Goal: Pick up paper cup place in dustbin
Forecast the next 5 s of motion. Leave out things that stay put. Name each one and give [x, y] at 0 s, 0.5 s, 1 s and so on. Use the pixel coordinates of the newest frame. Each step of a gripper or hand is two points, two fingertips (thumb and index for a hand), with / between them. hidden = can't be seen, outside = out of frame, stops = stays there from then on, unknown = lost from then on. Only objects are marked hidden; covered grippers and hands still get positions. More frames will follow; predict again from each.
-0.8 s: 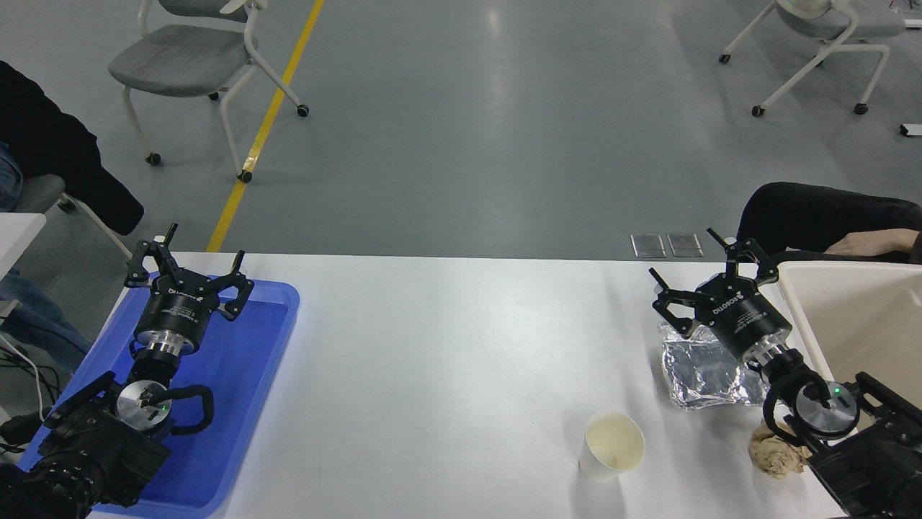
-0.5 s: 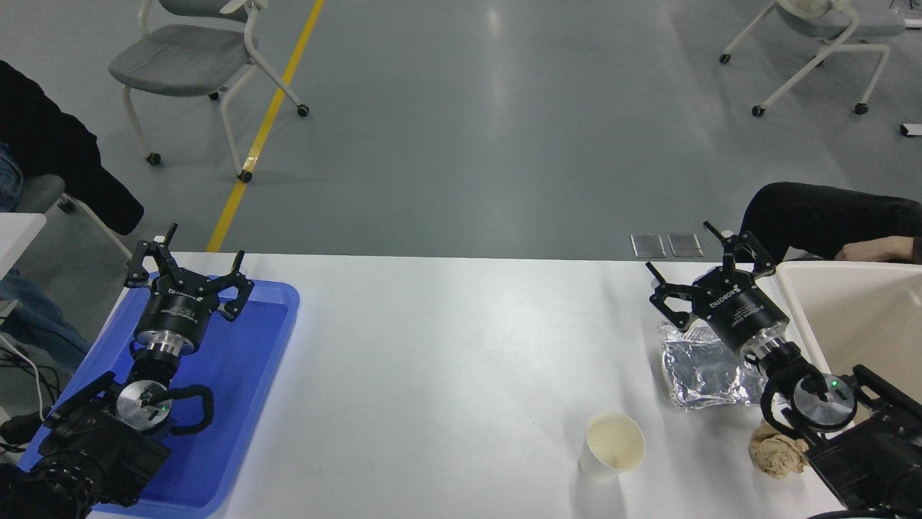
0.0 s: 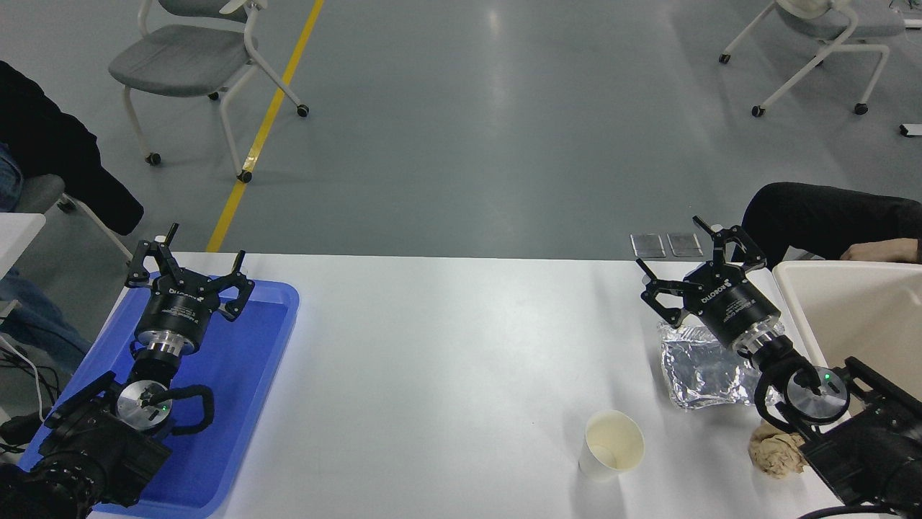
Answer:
robot's right gripper: [683, 218]/[633, 258] [681, 182]/[640, 236] [673, 160]/[672, 224] [665, 199]/[714, 234] [734, 264]/[809, 260] [795, 313]/[889, 308] [728, 318]/[818, 317] [678, 358]/[756, 358] [639, 393]/[706, 391] [615, 423]/[675, 421] [619, 444]/[654, 443]

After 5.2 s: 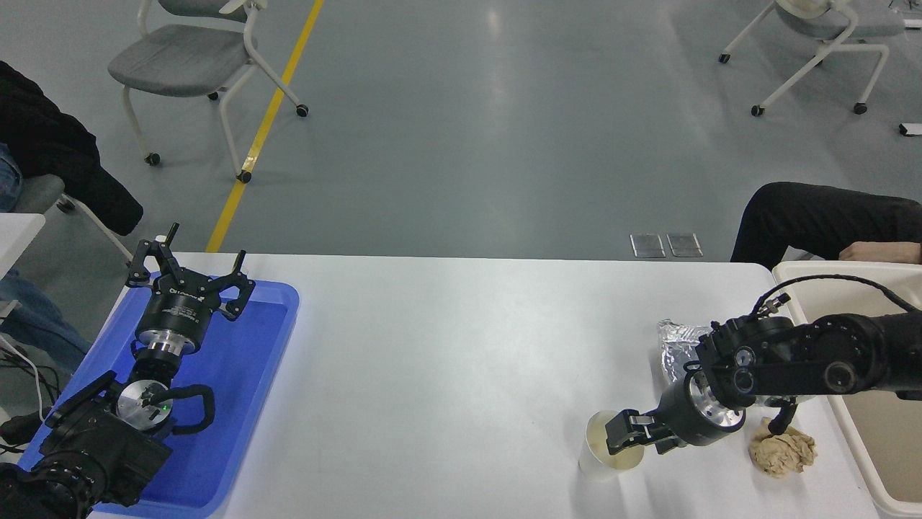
white paper cup: [612, 447] [615, 436] [634, 380] [662, 303] [720, 259] [838, 247] hidden hidden hidden hidden hidden
seated person's hand: [857, 244]/[838, 257] [857, 244]/[838, 257] [859, 245]/[840, 257] outside outside [905, 157]/[889, 166] [895, 146]/[879, 156] [880, 142]/[867, 156] [895, 157]/[882, 171] outside outside
robot's right gripper: [632, 449]/[637, 449] [635, 438]/[635, 438] [654, 381]/[654, 381] [683, 294]/[683, 294] [723, 258]/[723, 258] [885, 245]/[885, 245] outside outside outside outside [864, 284]/outside

